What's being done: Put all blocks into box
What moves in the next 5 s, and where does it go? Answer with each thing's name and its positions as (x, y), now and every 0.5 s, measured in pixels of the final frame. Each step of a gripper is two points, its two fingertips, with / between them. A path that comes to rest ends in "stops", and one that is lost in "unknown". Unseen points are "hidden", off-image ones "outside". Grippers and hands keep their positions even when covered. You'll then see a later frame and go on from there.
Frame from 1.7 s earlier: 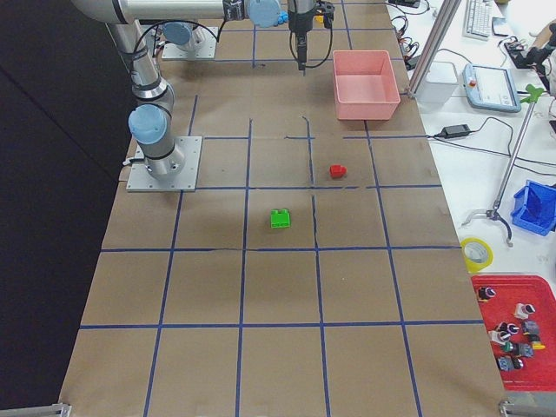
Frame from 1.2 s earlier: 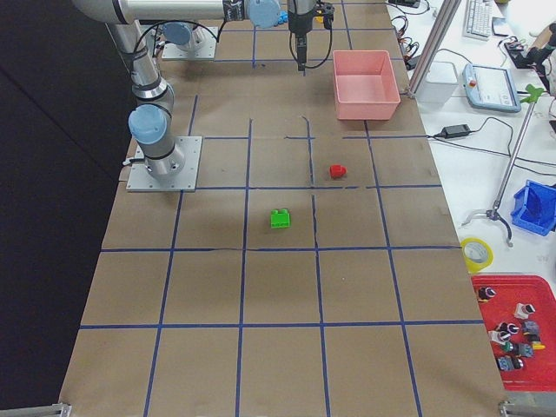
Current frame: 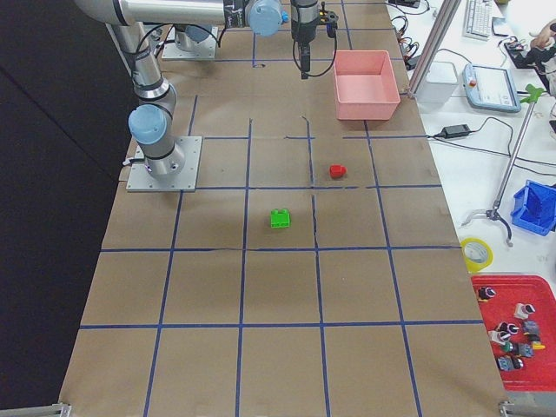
green block: (280, 219) (280, 219) (280, 219) (280, 219) (280, 219) (280, 219) (280, 219) (280, 219) (280, 219) (280, 219) (287, 209)
robot's left gripper: outside outside outside outside outside (277, 3)/(289, 10) (276, 13)/(288, 20) (275, 18)/(287, 26) (276, 20)/(286, 26) (278, 20)/(285, 25) (284, 7)/(291, 12)
robot's right gripper: (304, 65)/(305, 81) (307, 86)/(311, 105) (306, 122)/(311, 141) (298, 153)/(298, 175) (292, 175)/(291, 198) (287, 186)/(286, 209) (288, 196)/(286, 218) (284, 205)/(283, 228) (281, 208)/(280, 230) (279, 210)/(278, 230) (281, 214)/(280, 228)

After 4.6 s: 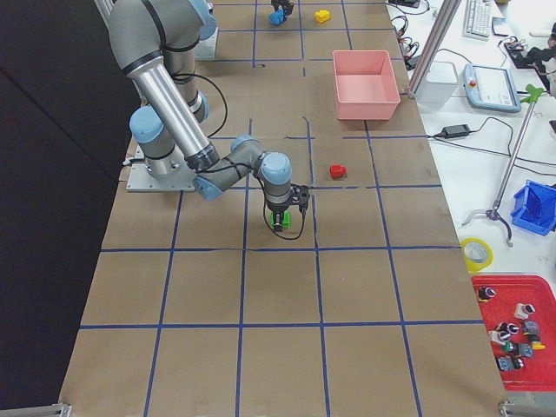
green block: (280, 219) (293, 202) (315, 172) (339, 129) (364, 76) (360, 78) (356, 83) (357, 83) (357, 83) hidden (357, 83)
blue block: (278, 17) hidden hidden hidden hidden (347, 4) hidden hidden hidden (381, 82) (381, 87)
robot's left gripper: (279, 18)/(286, 23) (286, 1)/(293, 5) outside outside outside (348, 2)/(352, 9) (354, 17)/(357, 23) (364, 37)/(369, 43) (365, 60)/(370, 68) (372, 57)/(379, 68) (366, 33)/(374, 44)
robot's right gripper: (279, 211)/(278, 230) (284, 213)/(283, 228) (307, 182)/(310, 196) (343, 111)/(354, 122) (364, 69)/(375, 77) (359, 50)/(370, 64) (356, 47)/(368, 65) (357, 78)/(367, 96) (354, 115)/(361, 133) (345, 141)/(350, 159) (337, 156)/(340, 174)

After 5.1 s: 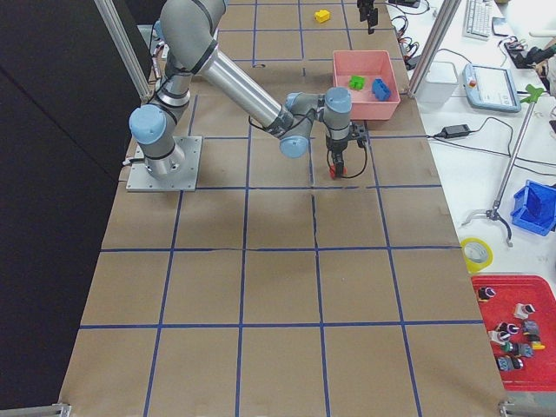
red block: (338, 171) (339, 171) (339, 170) (343, 160) (353, 123) (363, 85) (367, 76) (367, 94) stops
robot's left gripper: (362, 22)/(370, 33) outside outside outside outside (318, 3)/(331, 9) (317, 15)/(330, 21) (315, 18)/(327, 24) (316, 19)/(324, 23) (321, 4)/(329, 7) outside
robot's right gripper: (334, 159)/(337, 177) (330, 164)/(332, 180) (330, 168)/(332, 178) (337, 159)/(338, 166) (346, 106)/(349, 112) (360, 74)/(364, 80) (358, 66)/(365, 78) (353, 71)/(362, 87) (329, 71)/(337, 88) (288, 63)/(292, 80) (278, 71)/(278, 86)

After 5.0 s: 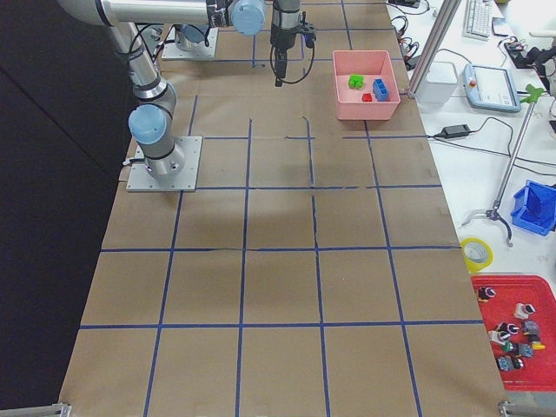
yellow block: hidden hidden hidden (363, 31) (367, 61) (369, 71) (371, 78) stops
robot's left gripper: outside outside (352, 10)/(357, 16) (360, 46)/(365, 52) (363, 64)/(367, 70) (367, 53)/(372, 61) (358, 17)/(364, 30) outside/(342, 11) outside/(317, 3) outside outside
robot's right gripper: (278, 71)/(278, 86) (277, 66)/(276, 83) (283, 59)/(282, 77) (289, 58)/(289, 76) (290, 57)/(290, 75) (291, 56)/(291, 74) (292, 55)/(291, 73) (293, 54)/(293, 72) stops

